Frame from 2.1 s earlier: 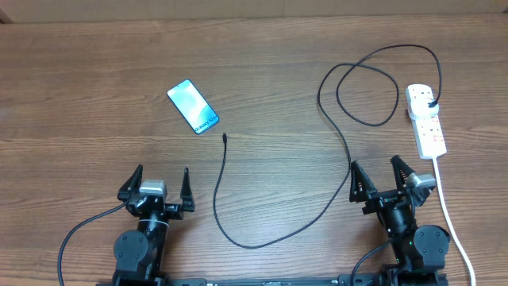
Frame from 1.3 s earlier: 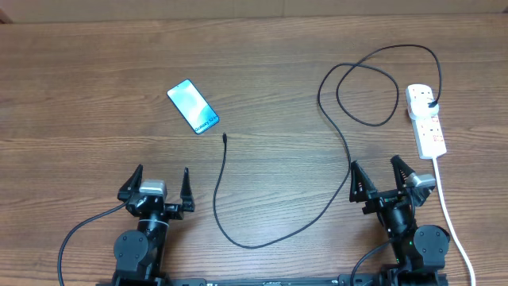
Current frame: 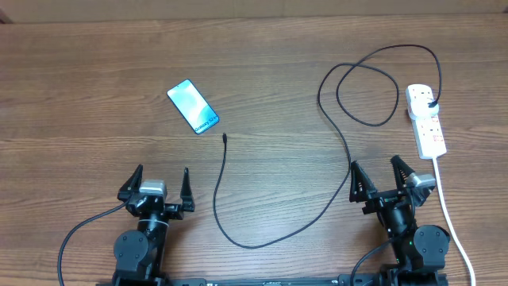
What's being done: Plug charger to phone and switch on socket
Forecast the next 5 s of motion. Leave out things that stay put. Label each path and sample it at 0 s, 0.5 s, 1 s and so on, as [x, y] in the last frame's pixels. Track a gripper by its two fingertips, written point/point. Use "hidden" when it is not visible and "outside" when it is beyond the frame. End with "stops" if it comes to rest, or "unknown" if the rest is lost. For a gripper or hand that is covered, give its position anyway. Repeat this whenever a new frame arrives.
robot's left gripper: [142, 167]/[185, 170] [142, 167]/[185, 170] [147, 167]/[189, 171] [154, 168]/[195, 172] [142, 157]/[186, 155] [155, 157]/[196, 154] [162, 157]/[201, 154] stops

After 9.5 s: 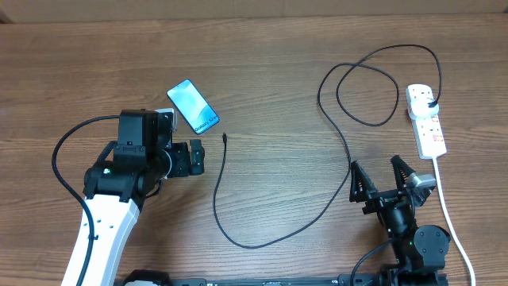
robot's left gripper: [162, 155]/[202, 152] [162, 155]/[202, 152] [162, 155]/[202, 152] [162, 155]/[202, 152] [162, 155]/[202, 152] [162, 155]/[202, 152] [162, 155]/[202, 152] [162, 155]/[202, 152] [163, 143]/[202, 141] [174, 134]/[209, 125] [171, 124]/[209, 106]

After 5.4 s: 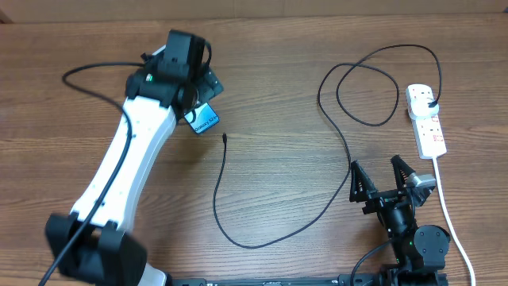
smartphone with blue screen: [193, 106] [193, 106] [193, 106] [193, 106] [193, 106] [193, 106] [193, 107] [200, 104] [208, 101] [222, 95] [236, 98]
robot's left gripper: [171, 110]/[206, 85] [184, 111]/[212, 89] [179, 113]/[207, 93] [180, 113]/[208, 94] [180, 113]/[208, 94] [180, 116]/[207, 98] [180, 120]/[203, 104] [181, 119]/[202, 104] [187, 111]/[208, 97] [218, 98]/[241, 87] [227, 106]/[252, 98]

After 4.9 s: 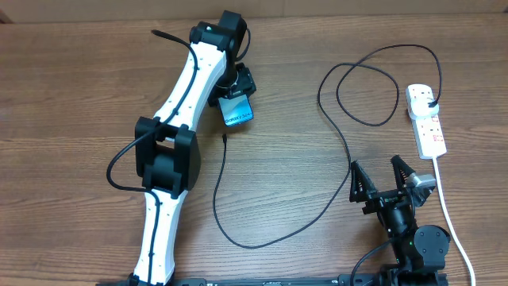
smartphone with blue screen: [232, 96] [254, 105] [256, 111] [255, 114] [248, 104] [244, 109] stops
robot's left gripper: [223, 104]/[248, 95] [241, 110]/[267, 105] [245, 122]/[271, 116] [245, 125]/[269, 116] [241, 113]/[266, 102] [236, 125]/[261, 113] [240, 124]/[263, 109] stops
robot's right gripper: [356, 163]/[393, 158] [356, 163]/[393, 158] [356, 163]/[393, 158] [356, 163]/[393, 158] [356, 163]/[393, 158] [356, 163]/[393, 158] [356, 163]/[393, 158] [354, 164]/[388, 158] [338, 178]/[344, 175] [311, 173]/[323, 174] [267, 132]/[288, 147]

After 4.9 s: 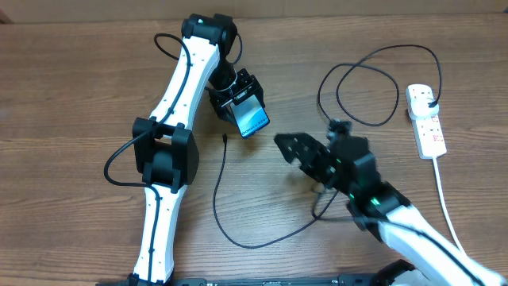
smartphone with blue screen: [243, 106] [241, 105] [239, 105] [241, 105] [242, 105] [269, 102] [295, 99] [321, 96] [314, 91] [306, 87] [262, 81]
robot's left gripper: [239, 122]/[262, 106] [237, 120]/[260, 105] [235, 119]/[258, 104] [236, 118]/[259, 103] [237, 119]/[260, 103] [218, 97]/[248, 73] [237, 101]/[272, 84] [208, 110]/[252, 103] [203, 147]/[241, 138] [241, 127]/[260, 116] [260, 110]/[264, 91]
robot's right gripper: [276, 138]/[296, 151] [248, 113]/[270, 132] [251, 114]/[260, 123] [255, 117]/[258, 121] [257, 119]/[257, 120] [291, 115]/[292, 115] [338, 100]/[338, 100] [334, 102]/[334, 102] [332, 104]/[332, 104] [318, 93]/[318, 93] [276, 89]/[276, 89]

